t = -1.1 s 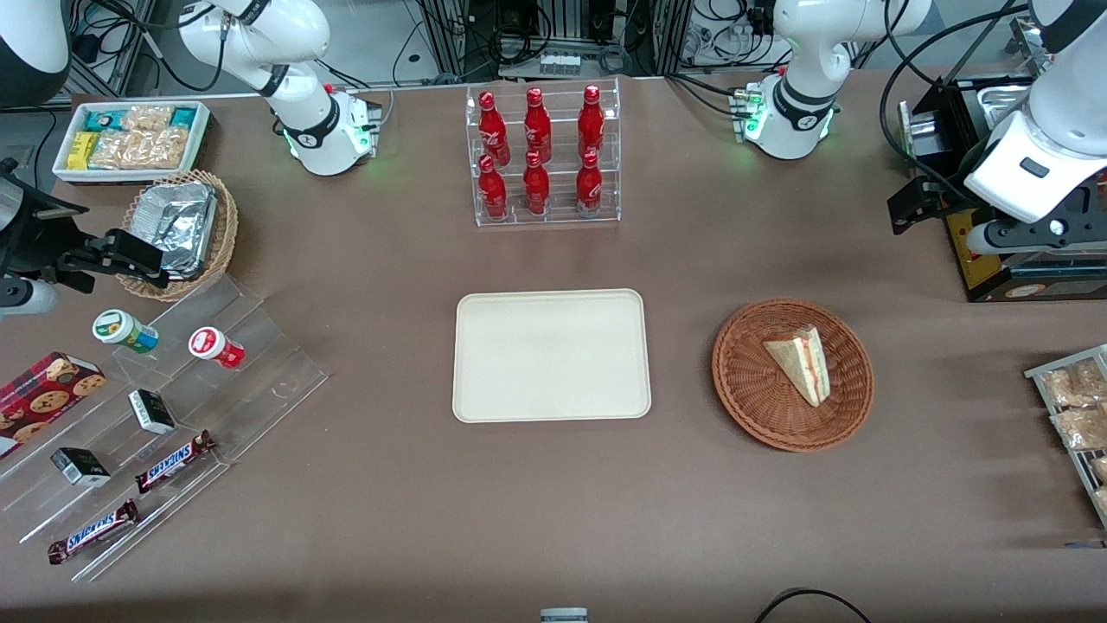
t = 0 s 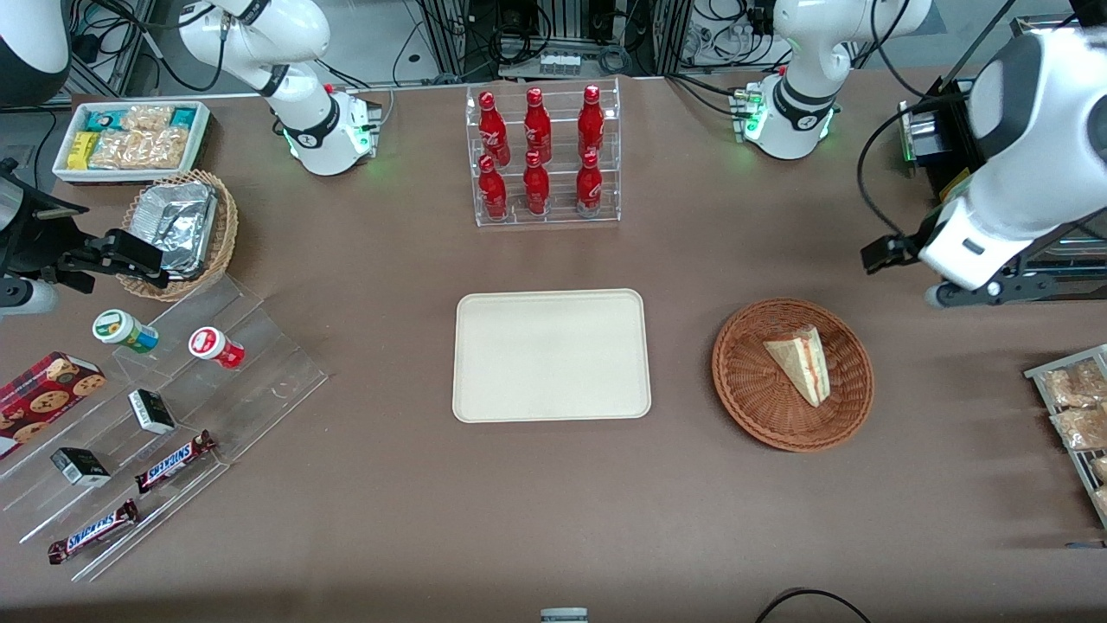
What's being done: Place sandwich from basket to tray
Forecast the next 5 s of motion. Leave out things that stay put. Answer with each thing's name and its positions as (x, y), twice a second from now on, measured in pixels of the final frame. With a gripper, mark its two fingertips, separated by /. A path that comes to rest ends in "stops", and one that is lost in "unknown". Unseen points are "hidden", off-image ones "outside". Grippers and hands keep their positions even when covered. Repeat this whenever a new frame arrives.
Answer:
triangular sandwich: (801, 363) (801, 363) (801, 363) (801, 363) (801, 363) (801, 363) (806, 359) (815, 346) (806, 327) (732, 320) (637, 327)
gripper: (871, 269)/(933, 261) (842, 306)/(890, 283) (819, 323)/(864, 299) (806, 336)/(849, 312) (793, 349)/(832, 322) (791, 352)/(817, 333) (800, 346)/(807, 341) (822, 326)/(828, 321) (817, 301)/(824, 296) (728, 288)/(736, 286) (639, 296)/(647, 295)

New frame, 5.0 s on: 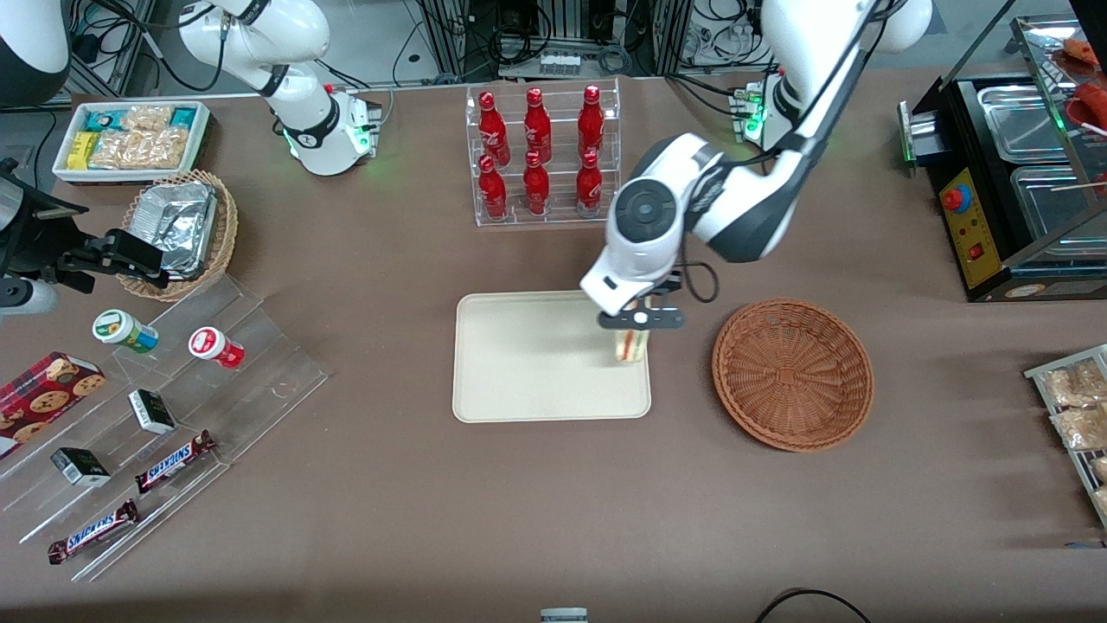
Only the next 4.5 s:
triangular sandwich: (630, 327) (603, 342) (598, 351) stops
gripper: (634, 296)/(642, 296) (607, 316)/(614, 316) (601, 328)/(607, 327) (599, 329)/(606, 329) (587, 332)/(614, 329) (570, 343)/(617, 334) (611, 377)/(660, 362) (682, 400)/(731, 378) (771, 401)/(825, 379) (856, 330)/(917, 313)

